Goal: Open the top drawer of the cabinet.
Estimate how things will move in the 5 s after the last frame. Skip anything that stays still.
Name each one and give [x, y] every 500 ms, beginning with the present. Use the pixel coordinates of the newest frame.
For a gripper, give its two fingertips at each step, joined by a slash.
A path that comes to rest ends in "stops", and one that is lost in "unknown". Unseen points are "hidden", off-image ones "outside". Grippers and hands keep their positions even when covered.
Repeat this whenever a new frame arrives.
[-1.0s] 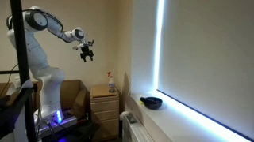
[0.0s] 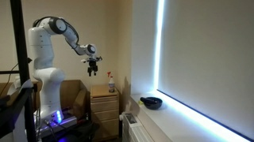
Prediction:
gripper: [95, 75]/[90, 76] [97, 77]/[92, 78] [98, 89]/[95, 88] [95, 101]/[93, 99] [98, 99]/[96, 96] [98, 100]/[96, 97] [98, 100]/[96, 96] [98, 101]/[97, 96] [101, 98]/[101, 93] [102, 99]/[101, 94] [103, 103]/[103, 99]

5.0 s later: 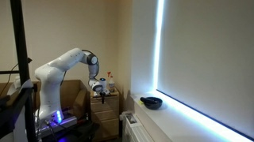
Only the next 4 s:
gripper: [103, 103]/[103, 99] [100, 101]/[99, 96] [101, 100]/[100, 96] [102, 101]/[101, 96] [102, 102]/[101, 98] [103, 102]/[101, 97] [105, 101]/[104, 97] [111, 103]/[111, 98] [109, 102]/[108, 97]

